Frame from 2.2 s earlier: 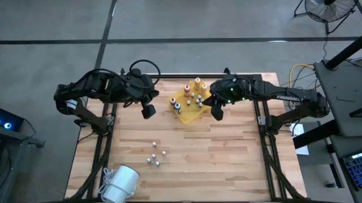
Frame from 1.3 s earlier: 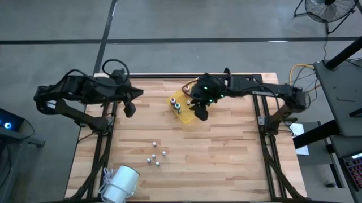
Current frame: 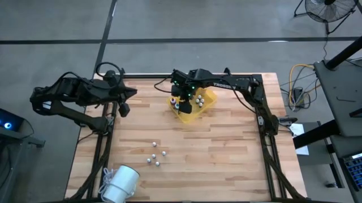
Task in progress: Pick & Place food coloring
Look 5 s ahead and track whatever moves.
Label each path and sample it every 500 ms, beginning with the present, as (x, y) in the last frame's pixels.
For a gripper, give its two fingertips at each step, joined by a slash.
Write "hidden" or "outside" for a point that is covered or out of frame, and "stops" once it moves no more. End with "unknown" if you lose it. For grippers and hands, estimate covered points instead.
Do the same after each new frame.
robot's right gripper: (180, 108)/(180, 101) (178, 108)/(179, 101) (177, 108)/(178, 102) (176, 109)/(177, 102) (177, 109)/(178, 103) (177, 107)/(177, 104) (179, 106)/(179, 103) (180, 98)/(180, 95) (179, 93)/(180, 91) stops

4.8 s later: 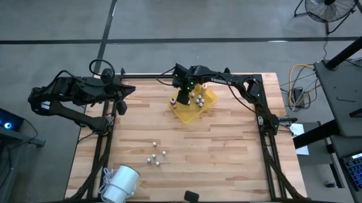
robot's right gripper: (180, 95)/(181, 92) (180, 95)/(182, 90) (178, 92)/(179, 86) (177, 91)/(177, 90) (184, 94)/(184, 94) (200, 93)/(200, 93) (208, 95)/(208, 95) (208, 99)/(208, 99) (216, 106)/(216, 106) (223, 106)/(223, 106) (227, 108)/(227, 108)

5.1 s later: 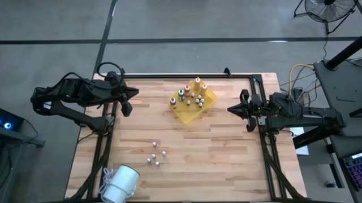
robot's left gripper: (139, 90)/(139, 90) (140, 91)/(140, 91) (139, 91)/(139, 91) (139, 91)/(139, 91) (139, 91)/(139, 91) (140, 91)/(140, 91) (140, 91)/(140, 91) (145, 92)/(145, 92) (155, 97)/(155, 97) (167, 101)/(167, 101) (172, 96)/(172, 96)
robot's right gripper: (227, 109)/(227, 109) (229, 113)/(229, 113) (228, 116)/(228, 116) (227, 119)/(227, 119) stops

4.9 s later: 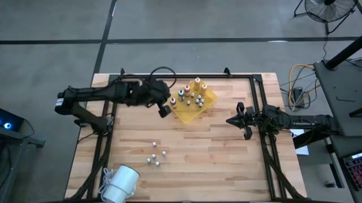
robot's left gripper: (171, 95)/(171, 95) (166, 100)/(167, 102) (156, 106)/(157, 113) (155, 121)/(152, 129) (156, 129)/(151, 136) (157, 135)/(151, 141) (160, 138)/(155, 144) (158, 141)/(153, 147) stops

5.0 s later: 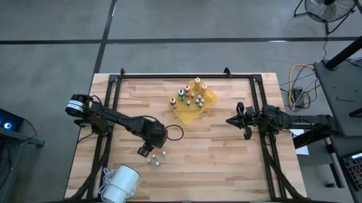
small white-capped bottle: hidden hidden hidden hidden hidden (166, 134) (177, 119) (181, 113) (181, 108) (181, 102) hidden
robot's left gripper: (159, 142)/(155, 148) (158, 143)/(156, 147) (157, 143)/(155, 147) (157, 143)/(155, 146) (157, 143)/(156, 145) (167, 133)/(167, 134) (179, 118)/(178, 119) (181, 111)/(181, 113) (180, 103)/(179, 104) (180, 100)/(179, 102) (183, 96)/(183, 97)

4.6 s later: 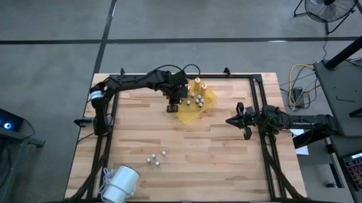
robot's left gripper: (180, 100)/(180, 101) (184, 95)/(184, 96) (190, 93)/(190, 94) (188, 99)/(188, 100) (185, 103)/(185, 104) (185, 103)/(185, 105) (185, 101)/(185, 102) stops

